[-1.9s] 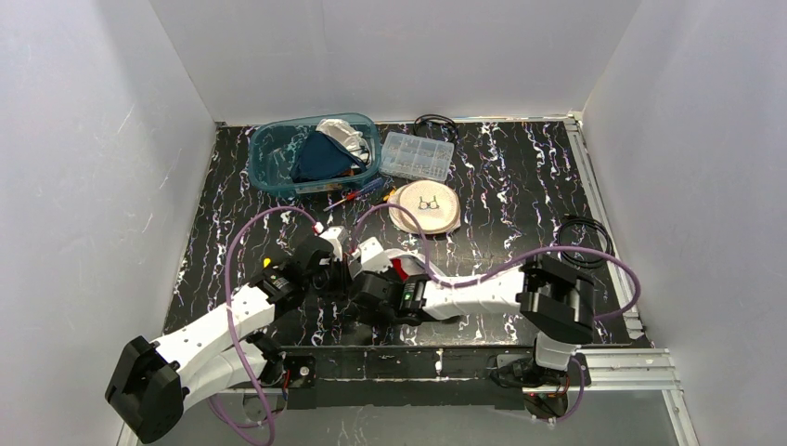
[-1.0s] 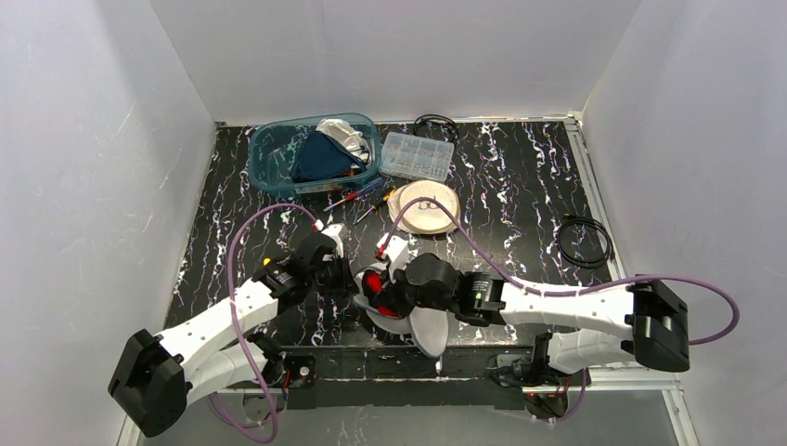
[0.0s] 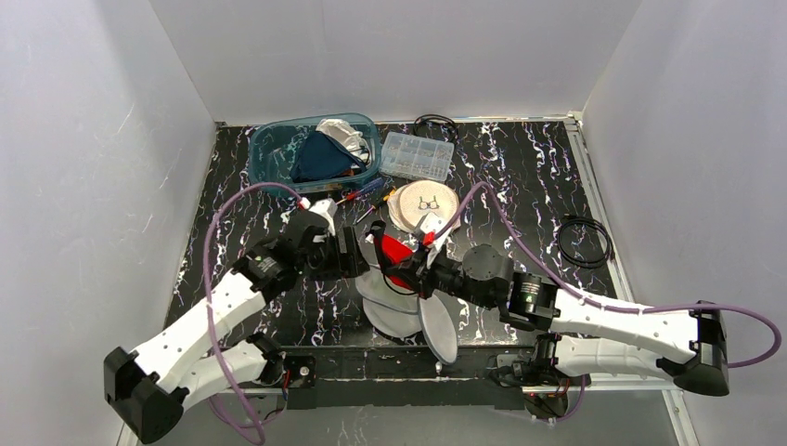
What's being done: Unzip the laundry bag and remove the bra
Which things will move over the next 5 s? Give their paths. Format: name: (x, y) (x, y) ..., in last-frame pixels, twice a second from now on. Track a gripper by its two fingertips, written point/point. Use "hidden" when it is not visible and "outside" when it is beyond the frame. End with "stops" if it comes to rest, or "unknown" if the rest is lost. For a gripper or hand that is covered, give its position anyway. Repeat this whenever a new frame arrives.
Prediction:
red bra: (395, 255) (403, 249) (404, 249) (401, 243) (382, 195) (331, 129) (327, 140) (310, 139) (294, 133) (291, 163) (283, 167)
robot's left gripper: (341, 269)/(367, 266) (342, 241)/(372, 227) (379, 240)/(405, 223) (398, 238)/(399, 237) (362, 170)/(362, 169) (307, 106)/(308, 106) (312, 128)/(313, 128) (288, 123)/(288, 122) (267, 119)/(268, 119) (270, 166)/(279, 154) (240, 136)/(257, 117)
robot's right gripper: (389, 265)/(389, 265) (402, 261)/(402, 261) (399, 263)/(399, 263) (393, 270)/(399, 256) (390, 259)/(413, 219) (407, 261)/(433, 228) (406, 277)/(431, 248) stops

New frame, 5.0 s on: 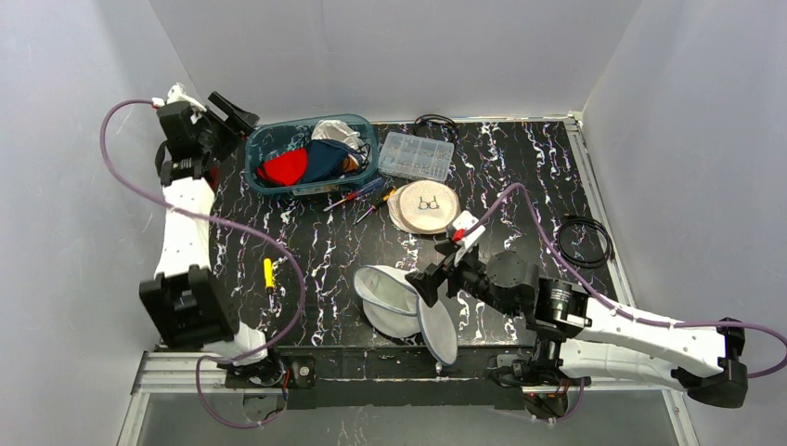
pale green bra: (387, 292) (387, 292) (387, 293) (387, 294) hidden hidden (384, 302) (376, 302) (383, 271) (387, 265) (392, 258)
robot's left gripper: (240, 136)/(257, 117) (336, 248)/(357, 238) (352, 285)/(372, 277) (365, 289)/(365, 288) (362, 299)/(363, 299) (358, 302)/(359, 302) (357, 304)/(358, 304) (365, 289)/(365, 289) (365, 281)/(366, 281) (342, 259)/(370, 254) (362, 252)/(386, 242)
robot's right gripper: (406, 274)/(433, 247) (389, 287)/(406, 272) (381, 301)/(393, 291) (377, 311)/(401, 290) (374, 305)/(401, 288) (389, 298)/(389, 298) (385, 301)/(385, 301) (376, 319)/(376, 319) (394, 276)/(394, 276) (401, 270)/(401, 270) (395, 262)/(396, 262)

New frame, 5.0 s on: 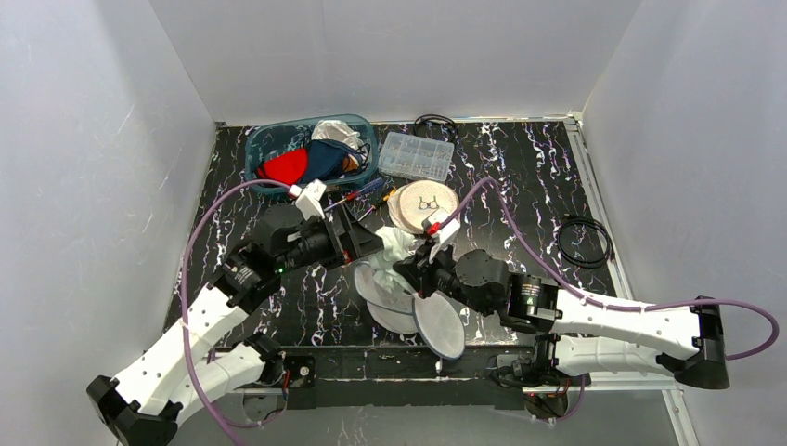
pale green bra: (392, 257) (392, 257) (391, 243) (386, 199) (374, 143) (349, 114) (330, 124) (327, 141) (317, 144) (313, 147) (313, 150)
robot's left gripper: (364, 252)/(387, 242) (384, 250)/(391, 247) (387, 240)/(388, 240) (368, 207)/(368, 208) (358, 128)/(359, 128) (345, 101)/(346, 101) (317, 113)/(317, 113) (318, 148)/(319, 147) (289, 153)/(303, 140) (302, 120)/(313, 113) (314, 159)/(324, 152)
robot's right gripper: (395, 263)/(395, 263) (390, 264)/(391, 264) (380, 276)/(408, 251) (422, 291)/(437, 250) (435, 282)/(459, 253) (442, 268)/(472, 245) (434, 272)/(464, 248) (430, 273)/(460, 249) (426, 274)/(456, 249) (424, 274)/(454, 250) (419, 276)/(449, 252)

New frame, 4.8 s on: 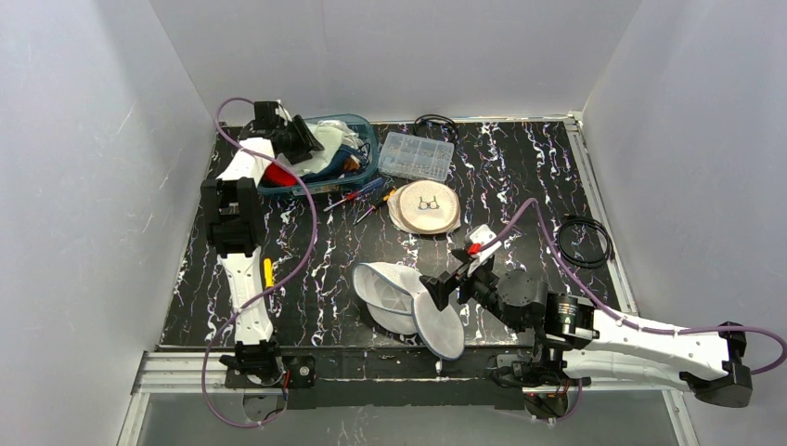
white mesh laundry bag: (407, 307) (407, 307) (407, 307) (407, 307) (407, 307) (407, 307) (407, 307) (400, 304) (379, 277) (391, 261) (410, 251)
robot's left gripper: (313, 155)/(323, 148) (316, 164)/(327, 155) (294, 132)/(320, 117) (342, 269)/(371, 265) (366, 296)/(394, 307) (374, 299)/(407, 319) (334, 277)/(370, 276) (356, 281)/(374, 282) (363, 276)/(363, 276) (347, 269)/(365, 270) (357, 257)/(385, 270)
robot's right gripper: (420, 276)/(450, 251) (418, 276)/(448, 252) (417, 267)/(450, 247) (426, 288)/(457, 280) (442, 295)/(470, 300) (434, 296)/(462, 294) (418, 342)/(442, 316) (433, 332)/(433, 332) (418, 299)/(418, 299) (433, 278)/(433, 278) (453, 281)/(453, 281)

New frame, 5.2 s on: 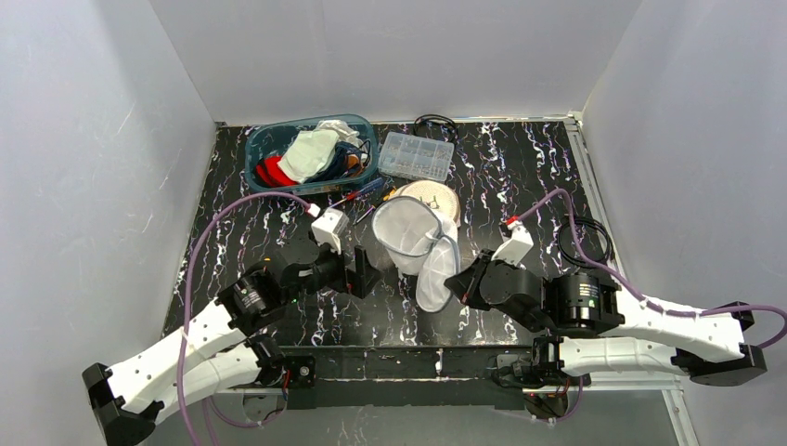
white mesh laundry bag: (417, 248) (441, 284) (403, 316) (405, 318) (405, 318) (369, 269) (308, 211) (395, 251) (376, 273) (357, 285) (367, 277)
robot's left gripper: (352, 258)/(383, 271) (343, 245)/(378, 251) (344, 228)/(375, 236) (357, 257)/(384, 269) (369, 273)/(381, 277) (341, 237)/(342, 238) (316, 189)/(317, 189) (360, 216)/(361, 216) (322, 270)/(323, 270) stops
robot's right gripper: (448, 281)/(448, 281) (442, 296)/(442, 296) (424, 342)/(424, 342) (446, 354)/(446, 354) (445, 353)/(445, 353) (411, 322)/(415, 318) (404, 282)/(432, 265) (443, 267)/(470, 258) (435, 298)/(463, 293) (416, 306)/(436, 306) (432, 300)/(432, 300)

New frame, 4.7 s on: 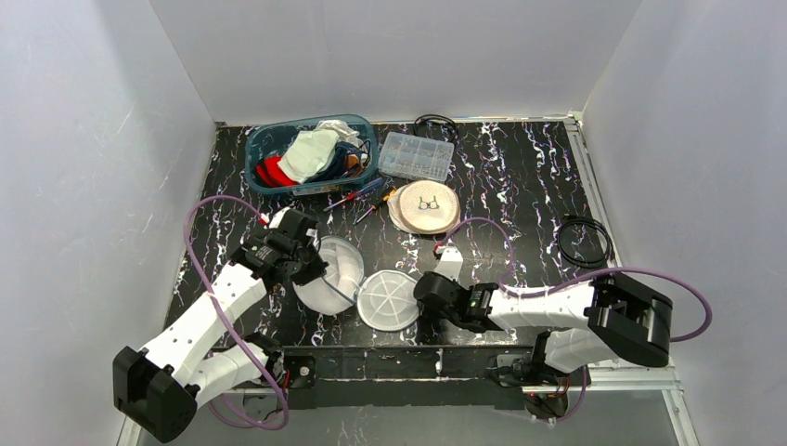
white mesh laundry bag: (354, 285) (380, 270) (387, 263) (388, 258) (362, 269) (365, 270) (375, 266) (381, 262) (387, 257) (390, 253) (390, 251)
robot's left gripper: (322, 271)/(323, 271) (347, 270)/(348, 269) (393, 255)/(394, 255) (380, 264)/(388, 261) (340, 277)/(360, 271) (322, 297)/(338, 292) (350, 289)/(358, 286) (375, 290)/(381, 288) (375, 292)/(381, 290) (360, 297)/(373, 293) (341, 241)/(375, 227)
robot's right gripper: (419, 302)/(425, 302) (443, 271)/(443, 271) (455, 244)/(455, 244) (412, 243)/(412, 243) (386, 237)/(386, 237) (403, 235)/(403, 235) (418, 239)/(418, 239) (399, 226)/(399, 226) (358, 243)/(367, 237) (379, 242)/(406, 231) (426, 235)/(456, 231)

